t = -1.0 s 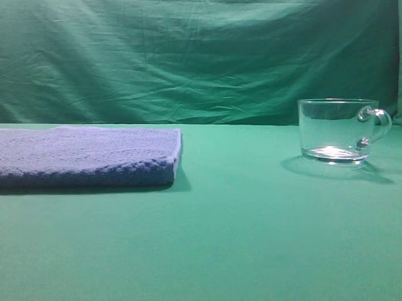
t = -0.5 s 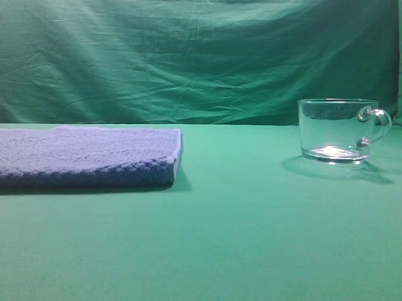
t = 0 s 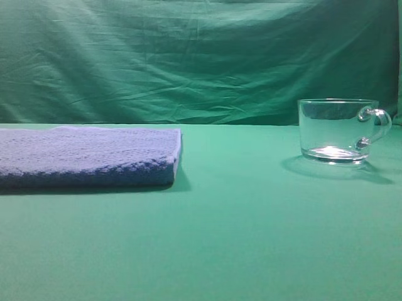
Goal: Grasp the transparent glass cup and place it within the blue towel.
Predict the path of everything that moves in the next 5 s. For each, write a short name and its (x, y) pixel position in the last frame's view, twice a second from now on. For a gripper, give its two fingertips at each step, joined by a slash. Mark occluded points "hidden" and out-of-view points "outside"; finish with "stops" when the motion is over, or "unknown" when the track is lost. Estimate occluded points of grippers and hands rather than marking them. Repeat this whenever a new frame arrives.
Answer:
transparent glass cup: (341, 130) (341, 130) (341, 130) (341, 130) (341, 130) (341, 130) (336, 130) (291, 127) (197, 121) (102, 116) (69, 116)
black robot gripper: outside outside outside outside outside (351, 105)/(401, 103) (354, 123)/(387, 121) (315, 136)/(330, 133) (219, 128)/(233, 125) (123, 121)/(136, 118) (78, 106)/(119, 99)

